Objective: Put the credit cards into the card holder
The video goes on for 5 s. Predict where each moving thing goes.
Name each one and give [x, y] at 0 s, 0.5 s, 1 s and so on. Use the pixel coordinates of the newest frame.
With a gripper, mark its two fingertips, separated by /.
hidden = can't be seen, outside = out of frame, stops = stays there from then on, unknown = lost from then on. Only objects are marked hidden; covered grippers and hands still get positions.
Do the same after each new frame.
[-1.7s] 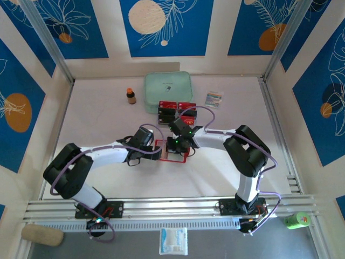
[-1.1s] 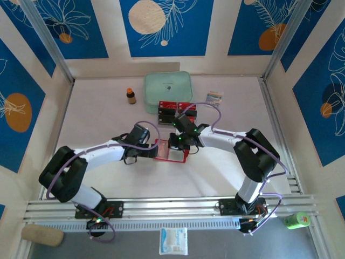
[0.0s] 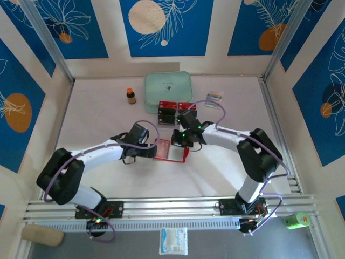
robot's left gripper: [134, 148]/[152, 151] [145, 140]/[162, 143] [152, 147]/[169, 151] [154, 148]/[172, 152] [157, 147]/[174, 151] [157, 150]/[171, 153] [158, 150]/[171, 153] [158, 150]/[171, 153] [157, 150]/[171, 153] [146, 142]/[163, 144] [140, 145]/[157, 147]
robot's right gripper: [174, 143]/[174, 143] [181, 144]/[181, 144] [182, 146]/[182, 146] [179, 145]/[179, 145] [178, 146]/[179, 146] [178, 146]/[179, 146] [179, 144]/[183, 146] [177, 145]/[182, 147] [173, 143]/[177, 145] [160, 139]/[166, 141] [158, 143]/[164, 145]

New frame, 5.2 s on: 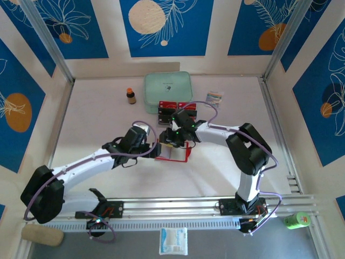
robot's right gripper: [161, 142]/[167, 143] [166, 144]/[168, 145] [163, 143]/[164, 143] [163, 146]/[163, 146] [166, 139]/[166, 139] [168, 148]/[169, 148] [168, 149]/[168, 149] [169, 148]/[169, 148] [181, 117]/[187, 118] [179, 114]/[186, 112] [182, 118]/[187, 115]

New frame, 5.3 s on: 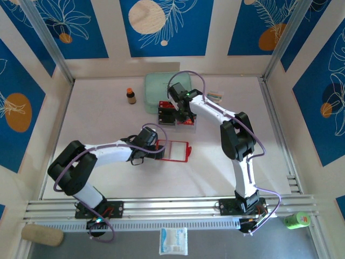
red VIP credit card: [186, 121] [185, 120] [184, 120] [181, 121] [178, 134] [175, 154] [174, 150] [173, 149] [172, 150] [173, 150] [176, 148]
robot's right gripper: [183, 118]/[187, 115] [184, 118]/[184, 117] [182, 118]/[182, 118] [178, 110]/[179, 110] [181, 137]/[181, 137] [180, 149]/[180, 149] [179, 145]/[179, 145] [179, 145]/[179, 145] [179, 146]/[179, 146] [178, 147]/[179, 147] [183, 143]/[183, 143]

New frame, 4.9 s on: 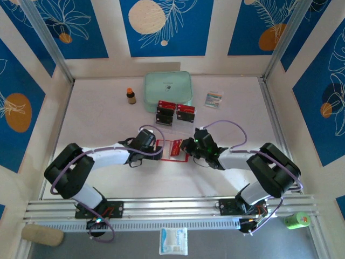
red card holder: [172, 151] [172, 151] [172, 151] [171, 151] [170, 151] [170, 151] [170, 151] [169, 152] [167, 152] stops
red VIP credit card: [176, 148] [177, 146] [175, 148] [172, 149] [171, 151] [171, 151] [171, 151] [169, 151] [167, 152] [165, 151] [163, 151]
robot's left gripper: [140, 149]/[158, 152] [140, 149]/[158, 151] [140, 149]/[158, 151] [140, 149]/[158, 151] [140, 149]/[158, 152] [140, 149]/[158, 152] [140, 149]/[157, 152] [140, 149]/[157, 152] [134, 151]/[152, 153] stops
robot's right gripper: [182, 144]/[182, 144] [183, 142]/[183, 143] [180, 144]/[181, 145] [178, 146]/[179, 146] [177, 148]/[178, 148] [177, 148]/[177, 148] [178, 148]/[178, 148] [173, 149]/[174, 149] [172, 144]/[176, 146] [168, 150]/[168, 150] [163, 151]/[163, 151]

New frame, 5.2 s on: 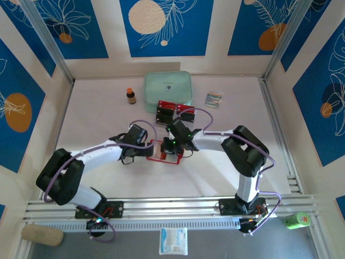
robot's left gripper: [130, 148]/[148, 149] [128, 149]/[147, 150] [128, 150]/[146, 152] [128, 150]/[146, 152] [126, 146]/[145, 146] [124, 147]/[142, 148] [127, 145]/[146, 145] [136, 144]/[154, 145] [144, 147]/[162, 150] [146, 147]/[164, 150] [147, 148]/[164, 151]
robot's right gripper: [162, 150]/[163, 150] [166, 147]/[166, 147] [165, 150]/[165, 150] [161, 149]/[161, 149] [164, 145]/[164, 145] [168, 148]/[169, 148] [178, 152]/[178, 152] [181, 149]/[182, 149] [176, 143]/[176, 143] [176, 149]/[176, 149] [172, 149]/[172, 149]

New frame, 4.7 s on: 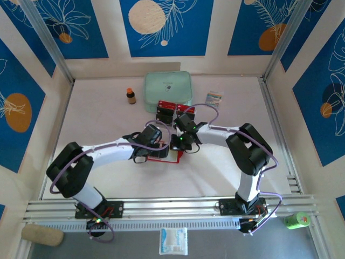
robot's left gripper: [147, 147]/[164, 150] [146, 151]/[163, 154] [146, 151]/[162, 154] [146, 151]/[162, 154] [146, 151]/[162, 154] [146, 151]/[161, 154] [144, 150]/[161, 152] [136, 142]/[154, 144] [134, 147]/[153, 149] [135, 150]/[153, 152] [132, 151]/[150, 153]
robot's right gripper: [172, 149]/[173, 149] [172, 149]/[172, 149] [171, 149]/[171, 149] [172, 145]/[173, 145] [171, 144]/[176, 145] [169, 146]/[175, 147] [164, 143]/[169, 145] [151, 139]/[158, 141] [151, 142]/[158, 144] [152, 140]/[158, 142] [171, 114]/[177, 115]

